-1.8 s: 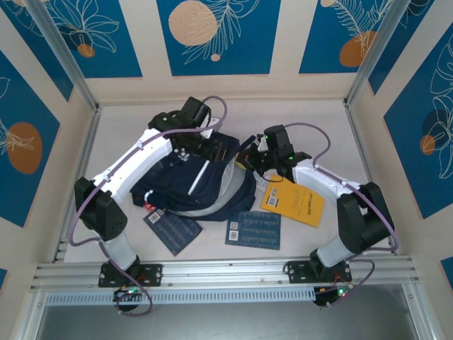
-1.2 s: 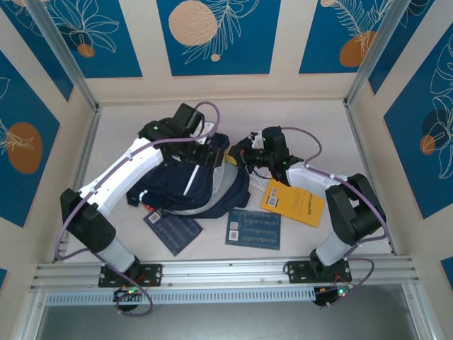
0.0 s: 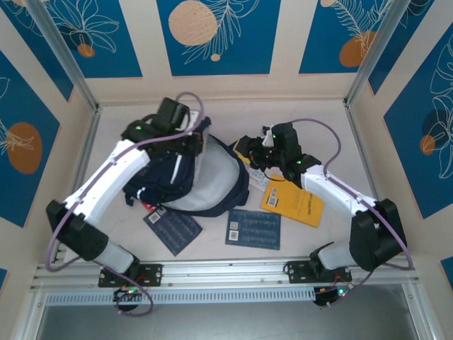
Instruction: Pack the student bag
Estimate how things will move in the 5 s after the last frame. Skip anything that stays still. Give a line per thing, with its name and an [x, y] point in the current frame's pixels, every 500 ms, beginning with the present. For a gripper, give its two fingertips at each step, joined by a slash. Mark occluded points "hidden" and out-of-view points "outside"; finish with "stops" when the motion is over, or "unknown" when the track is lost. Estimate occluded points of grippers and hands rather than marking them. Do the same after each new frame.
navy backpack: [185, 167] [173, 157] [170, 156] [169, 154] [167, 153] [166, 153] [168, 154] [175, 156] [181, 158] [180, 159] [172, 158]
tan glasses case: hidden [236, 188] [236, 188] [236, 188] [236, 189] [240, 187] [240, 178] [215, 170] [189, 161] hidden hidden
robot's left gripper: [200, 147]/[200, 147] [176, 127]/[176, 127] [173, 123]/[173, 123] [169, 119]/[169, 119] [166, 118]/[167, 118] [166, 118]/[167, 118] [167, 118]/[167, 118] [169, 113]/[169, 113] [177, 113]/[177, 112] [178, 112]/[178, 112] [166, 108]/[166, 108]
robot's right gripper: [235, 148]/[239, 154] [250, 163]/[262, 172] [238, 181]/[251, 190] [236, 179]/[251, 189] [229, 184]/[245, 193] [230, 188]/[241, 194] [248, 169]/[259, 176] [209, 142]/[220, 145] [178, 158]/[189, 161] [155, 161]/[172, 166] [162, 157]/[178, 161]

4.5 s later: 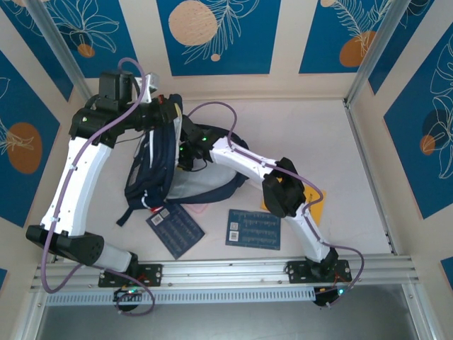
navy backpack: [180, 159] [171, 158] [162, 158] [154, 159] [150, 166] stops
pink pencil case: [207, 187] [207, 187] [207, 187] [207, 187] [207, 187] [209, 187] [221, 187] [223, 187] [222, 187] [223, 188] [230, 178]
robot's left gripper: [178, 112]/[178, 112] [162, 108]/[163, 108] [136, 98]/[136, 98] [157, 116]/[157, 116] [168, 130]/[168, 130] [167, 131]/[167, 131] [167, 131]/[167, 131] [167, 131]/[167, 131] [168, 131]/[168, 131] [168, 131]/[168, 131] [171, 129]/[171, 129]
robot's right gripper: [155, 161]/[173, 166] [163, 155]/[180, 158] [199, 139]/[214, 142] [210, 170]/[225, 174] [201, 182]/[219, 192] [197, 191]/[214, 200] [219, 192]/[235, 198] [217, 185]/[240, 196] [210, 184]/[230, 198] [211, 188]/[228, 200] [217, 177]/[237, 187]

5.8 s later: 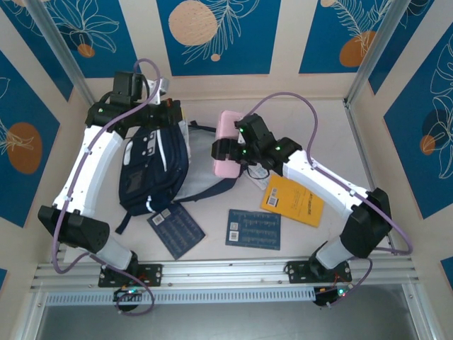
navy backpack: [175, 164] [182, 161] [187, 158] [186, 158] [178, 157] [170, 157] [168, 162] [163, 162] [157, 161] stops
pink pencil case: [229, 144] [200, 145] [187, 155] [185, 154] hidden hidden hidden hidden hidden hidden hidden
clear ruler set pouch: [253, 171] [253, 171] [253, 171] [253, 171] [253, 171] [253, 171] [253, 171] [252, 171] [248, 172] [243, 179] [241, 182]
robot's left gripper: [184, 116]/[184, 116] [186, 115]/[186, 115] [187, 110]/[187, 110] [186, 110]/[186, 110] [167, 105]/[167, 105] [162, 104]/[162, 104] [177, 121]/[177, 121] [166, 121]/[166, 121] [167, 122]/[167, 122] [170, 125]/[172, 123] [187, 130]/[203, 126]
robot's right gripper: [215, 151]/[237, 154] [186, 150]/[205, 157] [170, 157]/[192, 165] [167, 155]/[188, 163] [186, 135]/[208, 139] [228, 141]/[248, 144] [244, 155]/[264, 158] [245, 157]/[263, 162] [240, 162]/[258, 167] [238, 169]/[253, 175] [251, 176]/[264, 180]

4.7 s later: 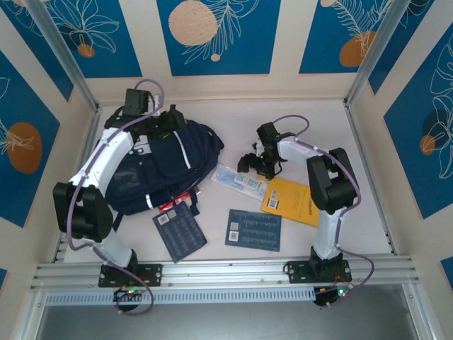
clear ruler set pouch: [241, 182] [241, 182] [244, 184] [242, 182] [242, 183] [242, 183] [244, 179] [247, 174] [246, 161] stops
yellow notebook: [294, 202] [296, 202] [302, 203] [305, 204] stops
robot's left gripper: [173, 130]/[184, 123] [203, 145]/[218, 143] [215, 183]/[228, 181] [219, 189]/[231, 188] [215, 172]/[227, 170] [216, 177]/[226, 176] [217, 177]/[226, 176] [215, 168]/[231, 165] [207, 170]/[222, 161] [220, 158]/[224, 152] [221, 150]/[222, 148]
robot's right gripper: [241, 172]/[257, 177] [250, 186]/[263, 190] [259, 181]/[273, 187] [258, 178]/[274, 183] [258, 182]/[272, 189] [255, 182]/[268, 190] [255, 181]/[258, 184] [262, 171]/[262, 172] [264, 162]/[264, 163] [264, 163]/[264, 164] [261, 162]/[262, 168]

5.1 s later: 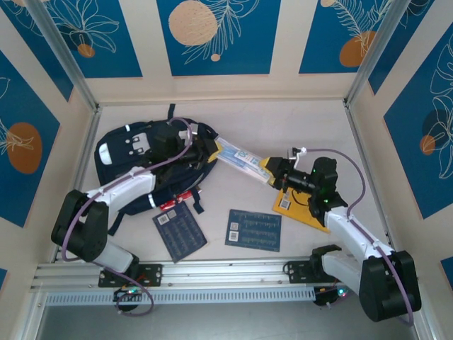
navy backpack: [156, 164] [156, 164] [156, 164] [156, 164] [171, 160] [186, 156] [197, 155] [205, 157] [206, 157] [205, 155] [203, 149]
clear ruler set pouch: [243, 160] [246, 161] [256, 172] [262, 174] [262, 166] [261, 159] [255, 161] [246, 171] [216, 161] hidden hidden
robot's left gripper: [220, 150]/[221, 148] [214, 155]/[219, 148] [177, 143]/[191, 133] [179, 144]/[188, 138] [186, 138]/[187, 138] [201, 135]/[201, 135] [197, 126]/[197, 126] [199, 123]/[199, 123] [201, 122]/[201, 122] [201, 121]/[201, 121] [190, 111]/[190, 111]
robot's right gripper: [260, 163]/[260, 169] [261, 167]/[262, 167] [272, 177]/[272, 177] [276, 178]/[276, 178] [276, 179]/[277, 179] [278, 168]/[279, 168] [277, 168]/[278, 168] [260, 174]/[261, 174] [227, 164]/[228, 165] [189, 161]/[190, 162] [182, 153]/[198, 158]

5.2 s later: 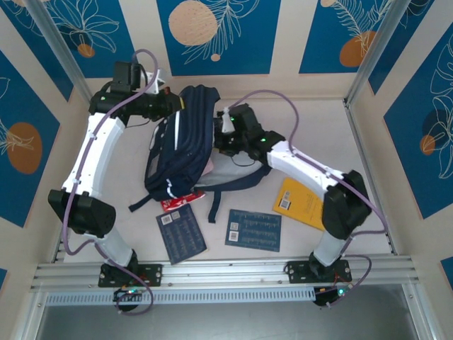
navy backpack: [202, 146] [175, 115] [161, 124] [170, 136] stops
dark navy notebook: [181, 234] [181, 234] [181, 234] [181, 234] [181, 234] [181, 234] [181, 234] [175, 226] [172, 222] stops
red packet: [181, 195] [181, 195] [181, 195] [181, 195] [181, 195] [182, 195] [182, 195] [178, 187] [174, 183] [177, 181] [181, 178]
robot's left gripper: [182, 105]/[182, 105] [149, 78]/[149, 78] [162, 87]/[162, 87] [175, 102]/[187, 97] [161, 176]/[170, 168] [174, 212]/[181, 207] [176, 227]/[183, 223] [167, 216]/[175, 212] [167, 216]/[174, 212] [168, 213]/[175, 210] [166, 207]/[180, 201]
robot's right gripper: [193, 141]/[210, 146] [232, 130]/[247, 135] [238, 149]/[251, 154] [226, 165]/[237, 170] [208, 177]/[218, 180] [208, 184]/[218, 187] [205, 182]/[215, 186] [201, 185]/[211, 188] [196, 185]/[201, 189] [196, 186]/[196, 186] [209, 174]/[209, 175]

